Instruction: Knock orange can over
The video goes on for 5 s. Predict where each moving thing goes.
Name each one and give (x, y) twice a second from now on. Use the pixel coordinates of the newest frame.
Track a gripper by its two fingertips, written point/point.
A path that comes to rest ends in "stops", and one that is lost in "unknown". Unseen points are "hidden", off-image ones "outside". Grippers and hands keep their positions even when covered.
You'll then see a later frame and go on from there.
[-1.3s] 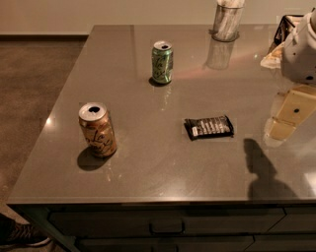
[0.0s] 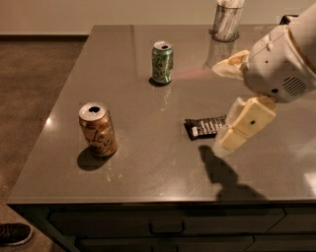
orange soda can: (98, 130) (98, 130) (98, 130) (98, 130) (98, 130) (99, 127) (105, 125) (119, 110) (136, 104) (141, 107) (147, 111)
robot gripper: (219, 153)/(214, 69) (162, 152)/(170, 70) (118, 153)/(131, 76) (86, 155)/(101, 86) (76, 156)/(92, 94) (84, 140)/(93, 103) (91, 132)/(98, 106) (106, 115)/(112, 92) (124, 110)/(129, 88) (130, 115)/(134, 92) (136, 120)/(139, 96)

